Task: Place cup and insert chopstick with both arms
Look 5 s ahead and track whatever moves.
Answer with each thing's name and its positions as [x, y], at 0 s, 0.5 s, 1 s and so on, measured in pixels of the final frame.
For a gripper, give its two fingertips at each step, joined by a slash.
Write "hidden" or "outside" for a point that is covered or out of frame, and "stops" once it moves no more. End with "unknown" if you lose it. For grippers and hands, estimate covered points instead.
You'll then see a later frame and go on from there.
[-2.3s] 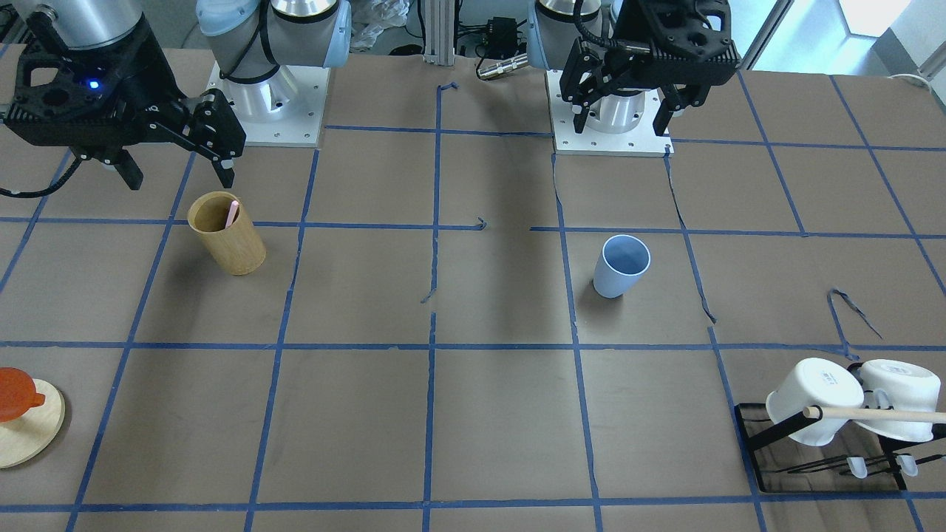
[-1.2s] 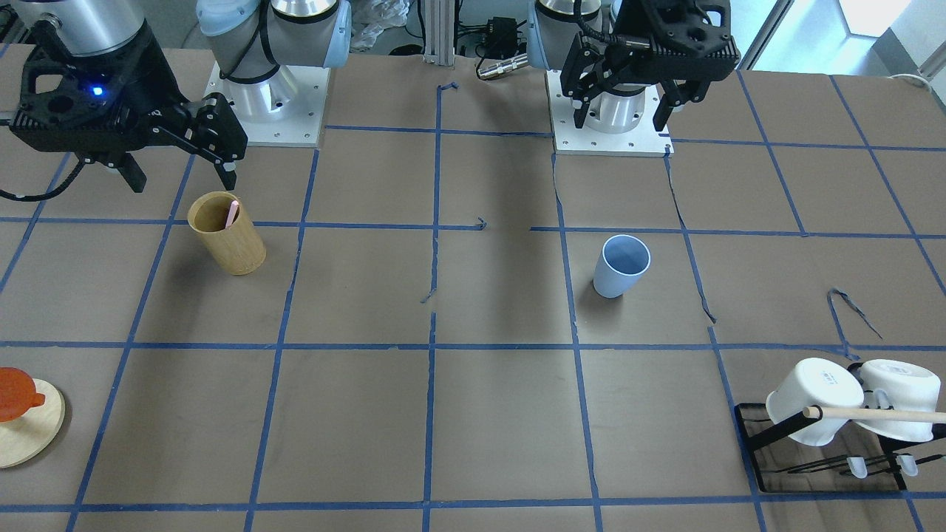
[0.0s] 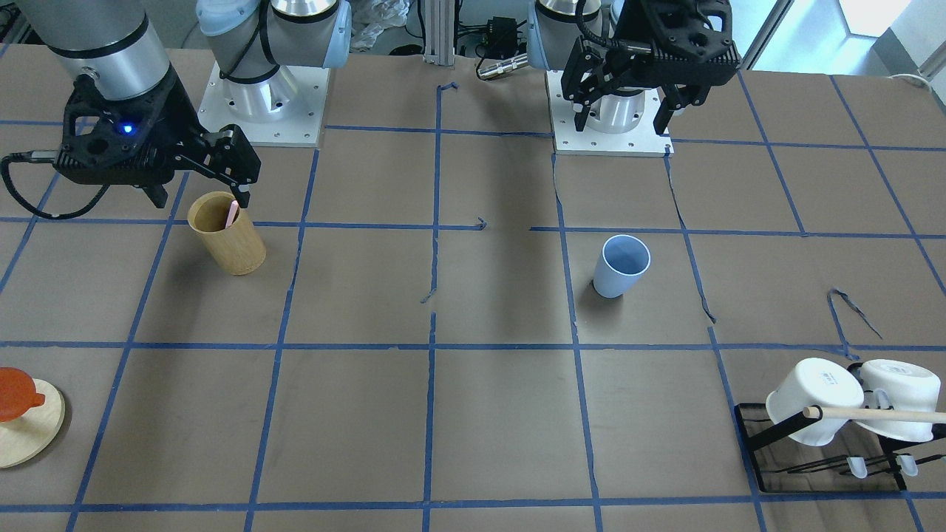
light blue cup: [621, 266] [621, 266] [621, 266] [621, 266] [621, 266] [621, 266] [618, 266] [615, 265] [612, 265] [560, 272] [506, 280]
pink chopstick: [229, 226] [229, 226] [229, 226] [229, 226] [229, 226] [229, 226] [229, 226] [229, 226] [229, 226] [225, 217] [219, 203]
robot's left gripper: [658, 122]/[583, 122] [660, 124]/[585, 124] [661, 122]/[586, 123] [660, 129]/[587, 130] [652, 186]/[592, 186] [638, 220]/[586, 218] [629, 227]/[585, 226] [612, 229]/[592, 228] [602, 229]/[599, 229] [568, 240]/[565, 240] [487, 247]/[484, 248]
robot's right gripper: [243, 202]/[167, 202] [244, 204]/[169, 212] [255, 187]/[191, 216] [264, 194]/[214, 228] [251, 212]/[219, 236] [249, 212]/[220, 235] [246, 213]/[227, 229] [244, 211]/[234, 220] [241, 206]/[234, 212] [238, 205]/[234, 208] [225, 183]/[219, 187]

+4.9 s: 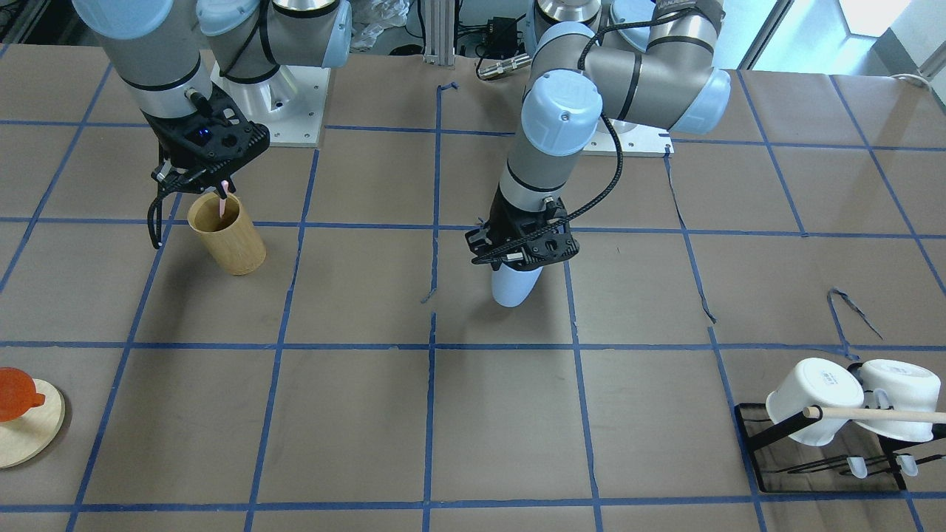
light blue cup: [516, 278] [469, 289] [433, 297] [427, 298] stops
pink chopstick: [222, 210] [207, 180] [202, 165] [220, 188] [239, 212] [307, 236] [376, 261] [398, 277] [395, 289] [393, 300] [396, 300]
robot's left gripper: [504, 245]/[501, 245] [436, 256]/[433, 257] [430, 263]/[419, 268] [446, 263]/[397, 280] [487, 248]/[425, 256] [555, 184]/[486, 181] [593, 149]/[521, 142] [603, 158]/[531, 151] [612, 171]/[539, 164] stops
robot's right gripper: [228, 189]/[223, 193] [212, 165]/[205, 168] [198, 153]/[190, 155] [203, 167]/[195, 168] [222, 190]/[213, 192] [308, 233]/[300, 235] [377, 248]/[369, 250] [400, 246]/[393, 247] [408, 245]/[402, 246] [424, 249]/[389, 256] [433, 238]/[362, 253]

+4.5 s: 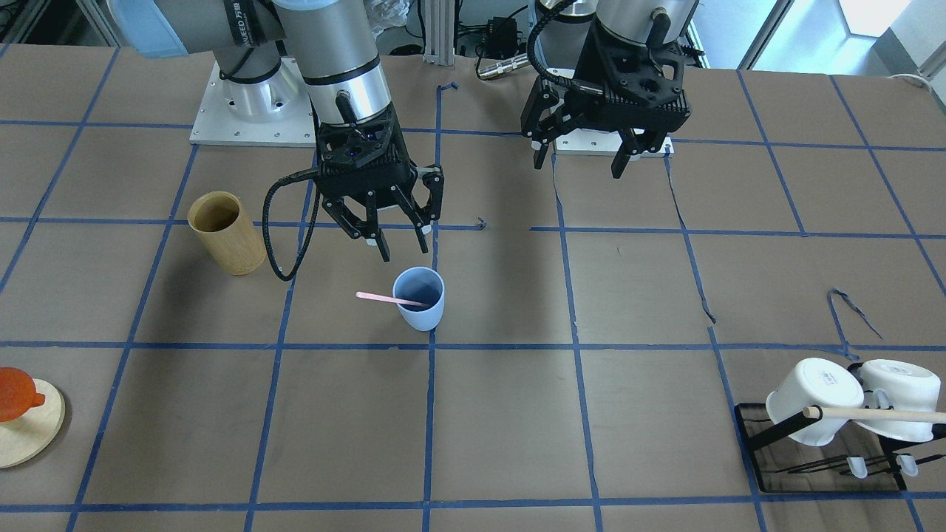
robot's right gripper: [422, 249]/[391, 256] [434, 239]/[364, 254] [381, 219]/[303, 228] [300, 195]/[219, 199] [270, 191]/[189, 195] [265, 188]/[184, 191] [257, 193]/[175, 195] stops

